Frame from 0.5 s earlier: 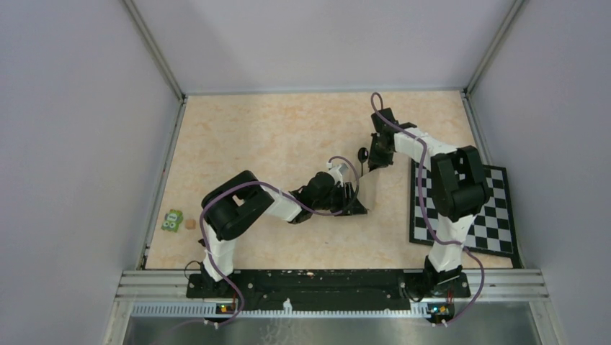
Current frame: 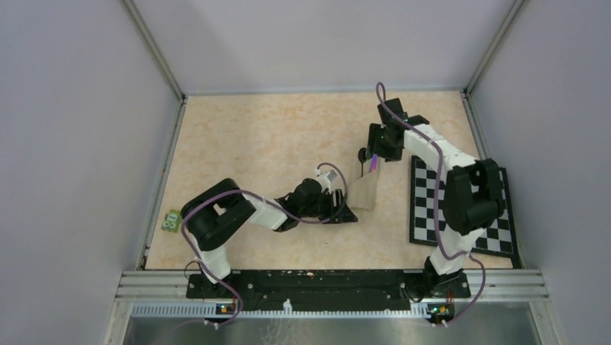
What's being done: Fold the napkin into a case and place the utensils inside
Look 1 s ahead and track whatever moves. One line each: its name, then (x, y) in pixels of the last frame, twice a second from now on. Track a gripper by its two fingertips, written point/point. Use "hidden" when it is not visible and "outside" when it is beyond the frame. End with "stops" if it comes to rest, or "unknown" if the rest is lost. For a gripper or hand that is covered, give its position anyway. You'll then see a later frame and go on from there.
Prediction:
robot's left gripper: (347, 219)/(358, 218) (324, 166)/(340, 178) (241, 113)/(265, 133)
robot's right gripper: (369, 158)/(384, 160) (392, 143)/(415, 138) (481, 144)/(512, 136)

